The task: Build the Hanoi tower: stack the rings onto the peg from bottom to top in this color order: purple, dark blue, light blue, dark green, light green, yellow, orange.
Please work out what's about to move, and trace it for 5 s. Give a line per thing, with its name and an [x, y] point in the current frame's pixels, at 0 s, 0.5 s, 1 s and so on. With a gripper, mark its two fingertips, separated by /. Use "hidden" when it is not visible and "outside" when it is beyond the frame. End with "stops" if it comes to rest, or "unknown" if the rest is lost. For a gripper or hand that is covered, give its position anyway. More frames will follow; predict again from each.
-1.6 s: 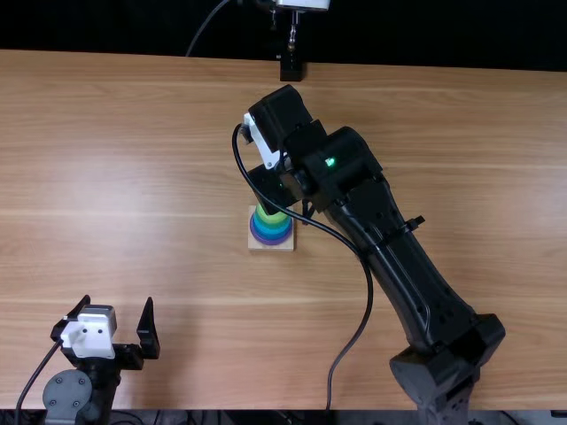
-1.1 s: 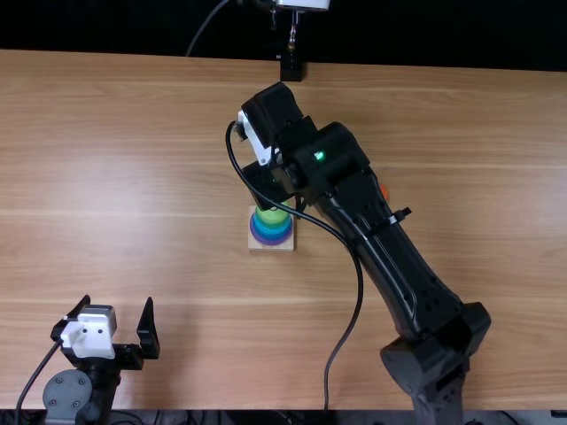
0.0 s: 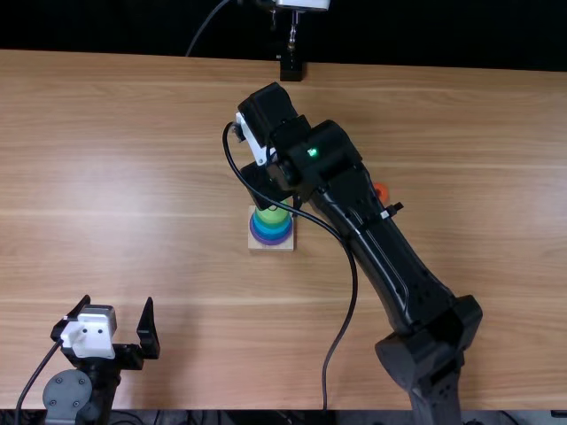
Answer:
robot's right gripper: [251, 185]/[277, 170] [256, 202]/[289, 182] [237, 180]/[282, 154] [294, 123]/[349, 109] [355, 162]/[407, 159] [361, 171]/[411, 170] [356, 184]/[405, 183] [354, 192]/[402, 191] [354, 192]/[402, 191] [354, 194]/[400, 193] [367, 194]/[388, 194]

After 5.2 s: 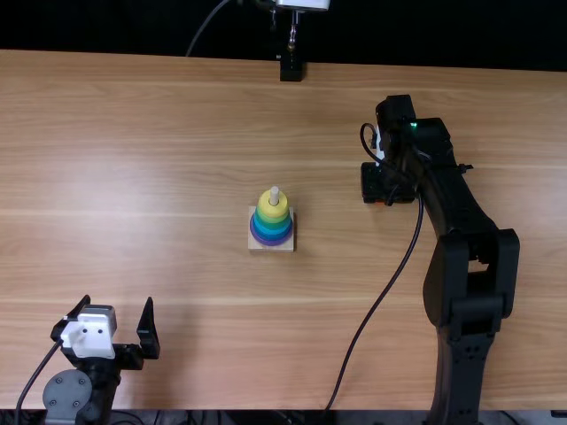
orange ring: [379, 192] [365, 189] hidden hidden hidden hidden hidden hidden hidden hidden hidden
robot's right gripper: [367, 195]/[388, 194] [348, 192]/[369, 188] [316, 185]/[339, 176] [279, 185]/[302, 172] [262, 195]/[285, 181] [262, 197]/[284, 182] [265, 194]/[287, 180] stops

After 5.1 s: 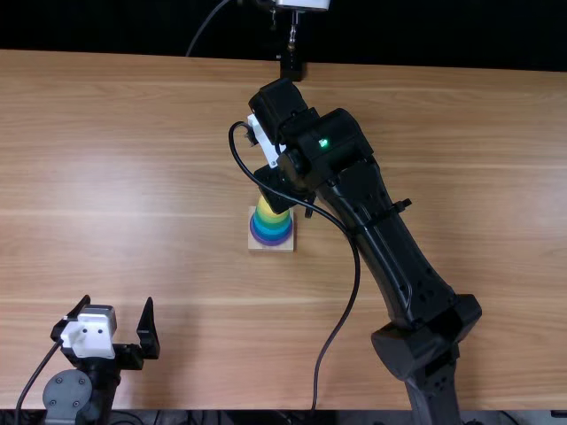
robot's right gripper: [268, 193]/[291, 179] [258, 201]/[279, 186] [259, 206]/[281, 192] [257, 214]/[286, 194] [250, 193]/[293, 165] [385, 144]/[453, 135] [428, 253]/[499, 246] [420, 299]/[487, 291] [425, 299]/[492, 295] [413, 300]/[473, 298] [425, 292]/[486, 296]

